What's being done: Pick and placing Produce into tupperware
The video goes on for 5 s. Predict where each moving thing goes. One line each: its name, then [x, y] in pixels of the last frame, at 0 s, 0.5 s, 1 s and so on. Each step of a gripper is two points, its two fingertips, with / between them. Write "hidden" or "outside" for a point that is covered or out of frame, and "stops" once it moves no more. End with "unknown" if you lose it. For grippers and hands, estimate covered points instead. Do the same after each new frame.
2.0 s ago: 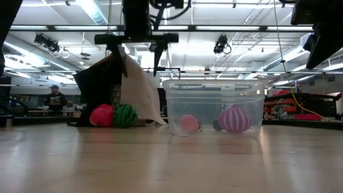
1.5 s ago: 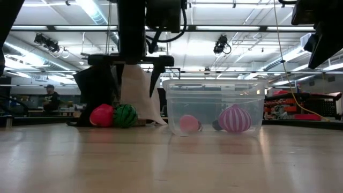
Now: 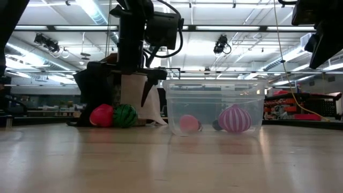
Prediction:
green toy watermelon: [125, 116] [125, 116] [125, 116] [126, 116] [127, 116] [134, 111] [151, 91] [186, 53] [214, 40] [218, 51] [196, 68]
robot's left gripper: [112, 104]/[142, 107] [113, 110]/[142, 115] [113, 111]/[142, 116] [115, 111]/[141, 115] [117, 111]/[139, 115] [119, 110]/[141, 113] [136, 89]/[158, 90] [173, 50]/[194, 43] [203, 33]/[225, 17] [201, 56]/[219, 43] [187, 68]/[198, 59]

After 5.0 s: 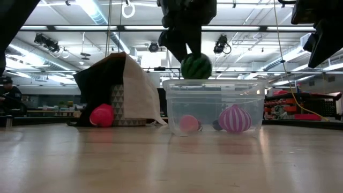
green toy watermelon: [196, 68] [193, 80] [193, 82] [193, 81] [191, 81] [190, 95] [188, 109] [187, 114] stops
small purple toy fruit: [196, 126] [196, 126] [196, 126] [196, 126] [196, 126] [200, 126] [204, 125] stops
robot's left gripper: [187, 68]/[198, 59] [187, 78]/[193, 73] [188, 80]/[191, 75] [189, 78]/[190, 75] [187, 78]/[188, 76] [183, 77]/[185, 78] [162, 59]/[177, 60] [150, 27]/[175, 20] [86, 61]/[108, 60] [111, 78]/[123, 80] [101, 59]/[115, 57]
robot's right gripper: [312, 66]/[311, 67] [312, 66]/[311, 67] [312, 66]/[311, 68] [312, 66]/[311, 67] [313, 66]/[312, 68] [313, 66]/[312, 68] [313, 66]/[312, 68] [315, 66]/[313, 68] [316, 66]/[314, 68] [318, 66]/[316, 68] [321, 66]/[319, 68]

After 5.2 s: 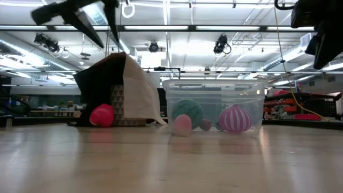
robot's left gripper: [105, 48]/[119, 42] outside [164, 11]/[172, 1] outside [107, 54]/[108, 53] [211, 2]/[211, 1] outside outside outside outside outside
robot's right gripper: [317, 67]/[316, 69] [317, 68]/[316, 70] [318, 68]/[316, 70] [317, 68]/[315, 70] [313, 67]/[312, 69] [316, 67]/[314, 69] [315, 67]/[313, 69] [312, 66]/[311, 68] [310, 66]/[309, 68] [307, 67]/[307, 68] [305, 61]/[305, 64]

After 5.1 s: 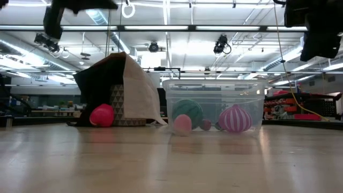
robot's left gripper: [116, 8]/[116, 8] [93, 40]/[93, 40] [85, 26]/[85, 26] [107, 6]/[107, 6] [114, 44]/[114, 44] [78, 77]/[78, 77] [67, 95]/[67, 95] [84, 93]/[86, 94] [83, 108]/[89, 109] [86, 107]/[113, 104] [86, 126]/[112, 125]
robot's right gripper: [301, 58]/[301, 60] [278, 36]/[279, 40] [261, 34]/[263, 38] [258, 31]/[259, 35] stops

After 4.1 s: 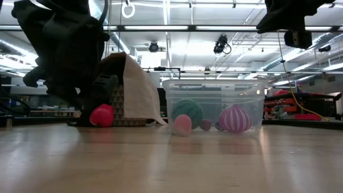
red toy apple: [102, 116] [103, 116] [104, 116] [106, 116] [107, 116] [107, 116] [108, 112] [110, 108] [126, 38] hidden hidden
robot's left gripper: [81, 108]/[92, 110] [88, 108]/[115, 106] [87, 125]/[112, 125] [95, 118]/[119, 118] [95, 118]/[118, 119] [95, 119]/[116, 120] [94, 121]/[115, 121] [101, 111]/[123, 110] [120, 42]/[141, 36] outside outside
robot's right gripper: [257, 30]/[258, 34] [257, 31]/[258, 34] [257, 31]/[258, 35] [257, 30]/[258, 34] [256, 31]/[257, 34] [256, 31]/[257, 34] [256, 31]/[257, 34] [255, 35]/[256, 39] [257, 39]/[258, 43] stops

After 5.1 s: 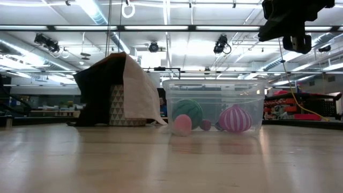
red toy apple: hidden hidden hidden hidden hidden hidden [227, 18] [222, 32] [219, 44] [222, 61] [216, 75]
robot's left gripper: outside outside outside outside outside outside [225, 33]/[228, 16] [213, 50]/[215, 37] [215, 56]/[217, 44] [215, 73]/[220, 61] [207, 86]/[214, 77]
robot's right gripper: [259, 38]/[260, 42] [259, 38]/[260, 42] [260, 38]/[261, 41] [263, 38]/[264, 41] [265, 38]/[266, 42] [270, 42]/[270, 45] [272, 43]/[273, 47] [279, 44]/[279, 47] [294, 8]/[293, 12] [294, 0]/[293, 5] [295, 1]/[294, 6]

